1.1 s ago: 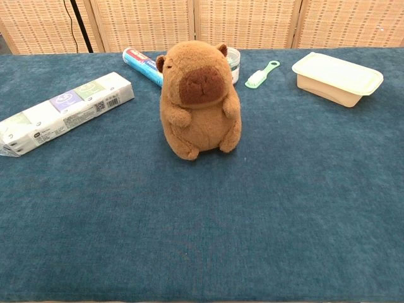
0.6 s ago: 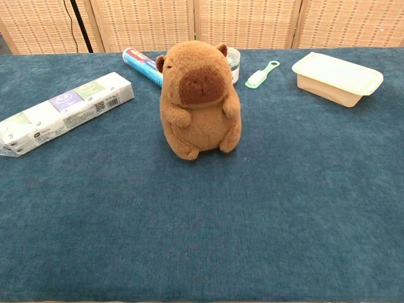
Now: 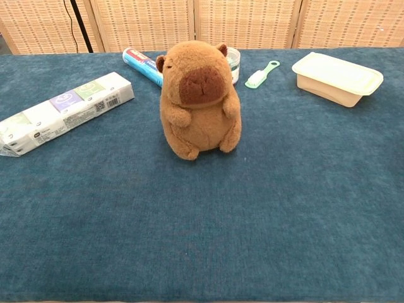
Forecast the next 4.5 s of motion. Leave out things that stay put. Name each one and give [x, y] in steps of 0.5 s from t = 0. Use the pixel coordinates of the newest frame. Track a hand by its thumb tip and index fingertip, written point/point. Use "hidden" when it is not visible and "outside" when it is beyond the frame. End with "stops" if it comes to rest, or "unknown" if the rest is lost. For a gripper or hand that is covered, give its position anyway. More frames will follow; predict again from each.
five-fingered robot hand: outside [308, 66]/[328, 0] [251, 57]/[274, 0] [180, 51]/[206, 2] [145, 60]/[171, 11] [142, 77]/[165, 27] [141, 81]/[165, 34] [151, 93]/[174, 46] [135, 61]/[162, 18] [177, 20]/[204, 0]

